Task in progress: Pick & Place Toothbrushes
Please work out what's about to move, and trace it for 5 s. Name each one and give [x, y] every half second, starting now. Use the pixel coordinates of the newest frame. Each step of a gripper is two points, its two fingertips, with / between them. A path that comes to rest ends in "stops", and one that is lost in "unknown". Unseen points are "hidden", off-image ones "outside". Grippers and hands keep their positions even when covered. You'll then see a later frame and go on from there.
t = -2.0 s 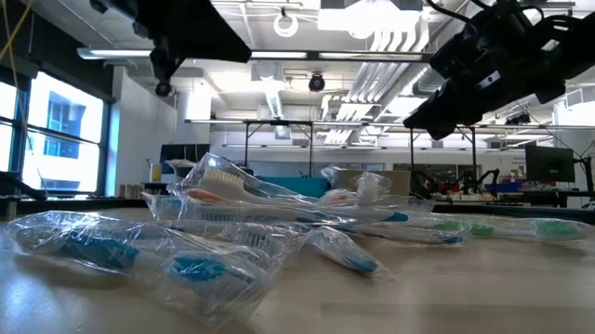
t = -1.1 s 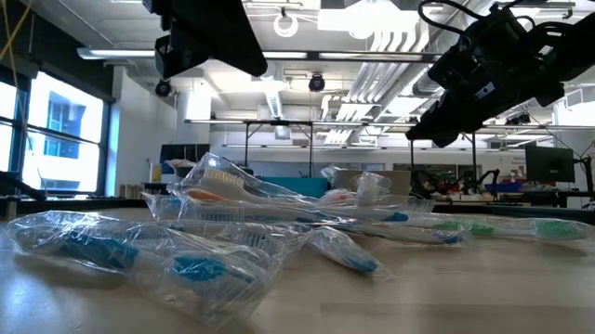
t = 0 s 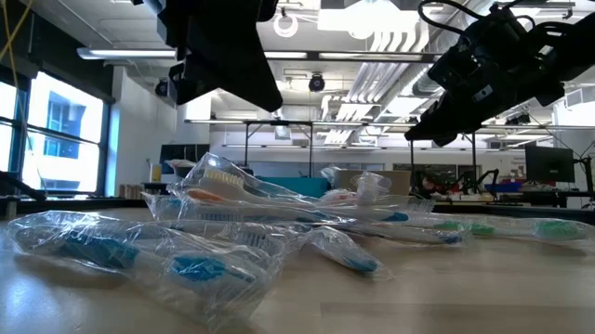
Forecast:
wrapped orange and white toothbrush: [273, 196] [273, 196] [273, 196] [273, 196] [273, 196] [273, 196] [273, 196] [264, 194] [258, 193] [243, 165] [217, 106]
wrapped light blue and white toothbrush: [337, 247] [337, 247] [337, 247] [337, 247] [337, 247] [337, 247] [337, 247] [352, 248] [361, 249] stops
wrapped blue-bristled toothbrush: [302, 214] [302, 214] [302, 214] [302, 214] [302, 214] [302, 214] [302, 214] [313, 213] [319, 213] stops
wrapped orange and white toothbrush: [277, 203] [277, 203] [277, 203] [277, 203] [277, 203] [277, 203] [277, 203] [285, 208] [290, 210] stops
robot's left gripper: [276, 105]/[276, 105] [266, 120]/[267, 119] [282, 141]/[282, 140] [275, 149]/[288, 132] [274, 149]/[286, 134] [255, 161]/[266, 148] [233, 165]/[243, 151] [222, 209]/[233, 199] [232, 193]/[239, 185] [204, 154]/[206, 150] [149, 61]/[150, 58]

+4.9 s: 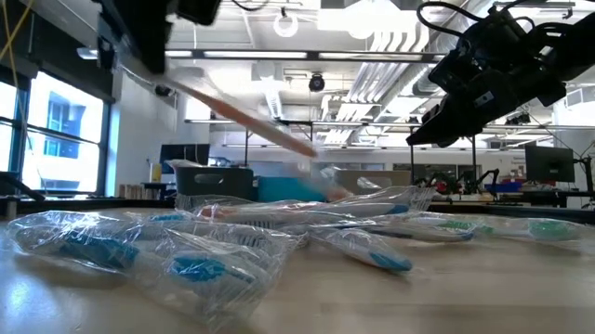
wrapped orange and white toothbrush: [218, 106] [213, 106] [208, 107] [203, 108] [206, 136] [209, 164] [210, 171] stops
robot's left gripper: [158, 76]/[158, 74] [161, 60]/[161, 58] [199, 70]/[200, 69] [214, 114]/[216, 114] [215, 152]/[217, 152] [219, 169]/[222, 169] [216, 169]/[228, 168] [203, 137]/[205, 137] [163, 138]/[163, 138] [160, 164]/[160, 164] [186, 159]/[186, 159]

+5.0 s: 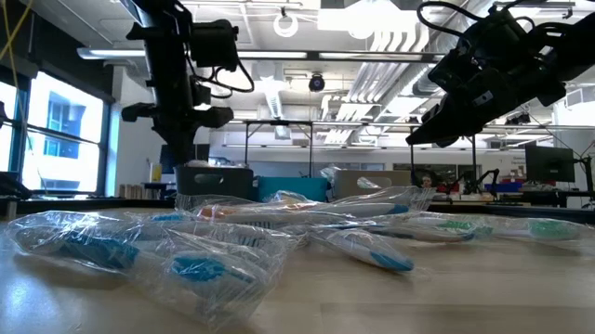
robot's left gripper: [186, 159]/[186, 159] [201, 157]/[201, 157] [232, 148]/[232, 148] [251, 156]/[251, 156] [262, 82]/[262, 82] [216, 38]/[216, 38] [211, 31]/[211, 31] [211, 31]/[211, 31] [200, 24]/[200, 24] [172, 24]/[172, 24] [172, 23]/[172, 23]
robot's right gripper: [407, 142]/[407, 142] [406, 142]/[406, 142] [402, 144]/[402, 144] [393, 126]/[393, 126] [399, 128]/[399, 128] [398, 126]/[398, 126] [401, 127]/[401, 127] [400, 127]/[400, 127] [391, 118]/[391, 118] [387, 89]/[387, 89] [345, 86]/[345, 86]

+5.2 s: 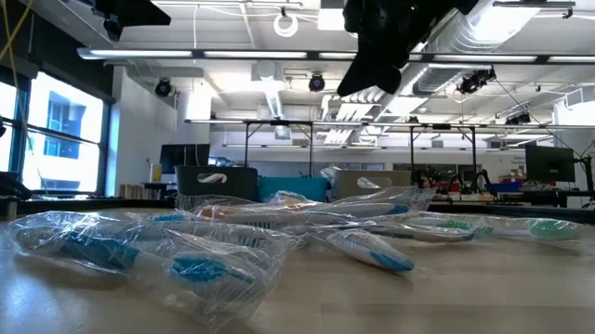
wrapped dark blue and white toothbrush: [381, 229] [381, 229] [381, 229] [381, 229] [382, 229] [385, 229] [390, 228] [390, 228] [379, 227] [349, 222] [339, 213]
wrapped light blue and white toothbrush: [363, 249] [363, 249] [363, 249] [363, 249] [365, 248] [372, 247] [382, 246] [382, 246] [361, 242] [318, 231] [309, 225]
wrapped blue-bristled toothbrush: [321, 213] [321, 213] [321, 213] [321, 213] [321, 213] [325, 213] [331, 213] [331, 213] [321, 214] [293, 213] [288, 207]
wrapped orange and white toothbrush: [290, 210] [290, 210] [290, 210] [290, 210] [290, 210] [293, 210] [299, 210] [299, 210] [290, 210] [266, 207] [261, 199]
robot's right gripper: [340, 93]/[340, 93] [351, 120]/[351, 120] [372, 176]/[364, 179] [376, 199]/[367, 200] [372, 215]/[363, 214] [380, 225]/[371, 223] [381, 227]/[372, 224] stops

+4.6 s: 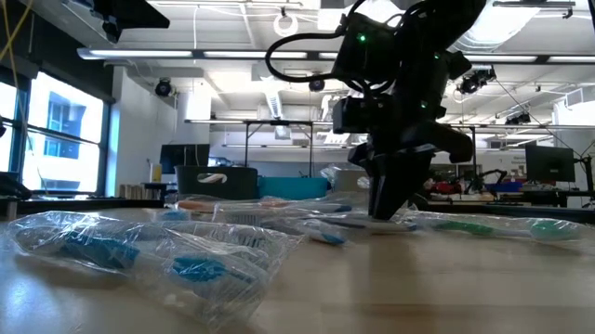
wrapped dark blue and white toothbrush: [342, 221] [339, 211] [335, 201] [321, 152] [305, 95] [286, 35] [288, 26] [268, 29] [260, 63] [264, 104] [273, 130]
wrapped light blue and white toothbrush: [309, 228] [309, 224] [309, 220] [310, 194] [311, 162] [321, 215] stops
wrapped blue-bristled toothbrush: [286, 212] [289, 206] [291, 199] [308, 214] [329, 235] stops
wrapped orange and white toothbrush: [260, 206] [261, 197] [262, 188] [284, 200] [311, 216] stops
robot's left gripper: [171, 27]/[171, 27] [171, 26]/[171, 26] [171, 26]/[171, 26] [171, 26]/[171, 26] [171, 26]/[171, 26] [171, 26]/[171, 26] [171, 28]/[171, 28] [170, 32]/[170, 32] [167, 37]/[167, 37] stops
robot's right gripper: [376, 225]/[374, 225] [378, 225]/[376, 225] [375, 210]/[373, 209] [356, 166]/[355, 166] [340, 111]/[340, 112] [309, 56]/[310, 57] [302, 45]/[303, 45] [287, 44]/[288, 45] [266, 69]/[266, 69] [268, 112]/[268, 112] [288, 144]/[289, 145]

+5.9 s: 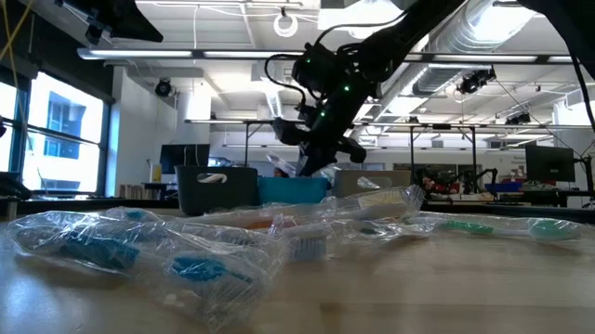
robot's right gripper: [299, 175]/[300, 175] [295, 174]/[305, 176] [287, 132]/[295, 135] [274, 123]/[274, 123] [275, 147]/[275, 147] [275, 166]/[275, 166] [267, 165]/[267, 165] [270, 162]/[270, 162] [281, 172]/[281, 172] [288, 181]/[288, 181] [288, 181]/[288, 181]

